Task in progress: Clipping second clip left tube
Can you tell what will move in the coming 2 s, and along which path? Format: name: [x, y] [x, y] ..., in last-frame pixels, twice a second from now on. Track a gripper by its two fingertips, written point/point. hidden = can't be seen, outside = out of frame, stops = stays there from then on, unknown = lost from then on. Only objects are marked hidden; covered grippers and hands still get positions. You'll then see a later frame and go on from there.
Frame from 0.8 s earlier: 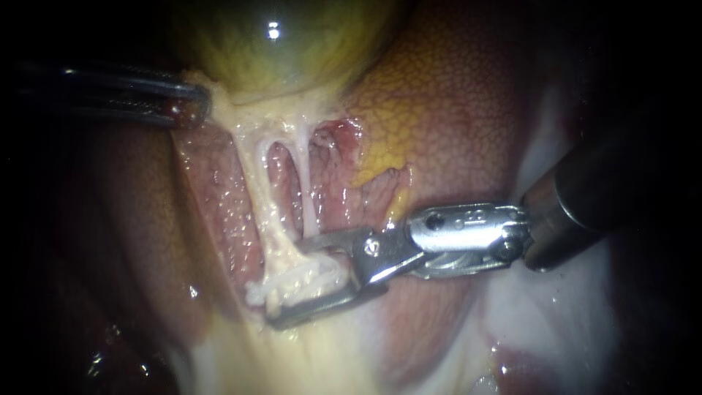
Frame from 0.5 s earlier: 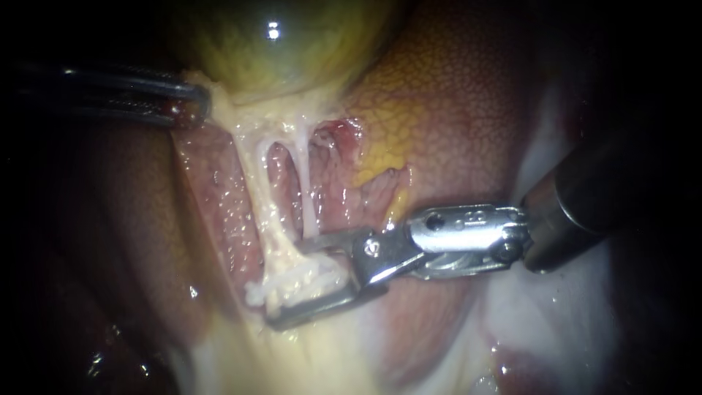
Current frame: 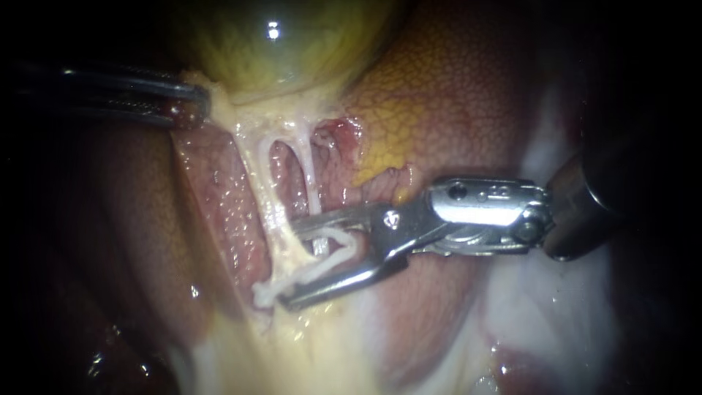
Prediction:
white surgical clip: [314, 256] [307, 242] [295, 249] [282, 255] [270, 261]
right gripper: [273, 230]/[281, 303] [268, 217]/[274, 290] [252, 232]/[260, 291] [237, 247]/[246, 292] [222, 262]/[231, 293]

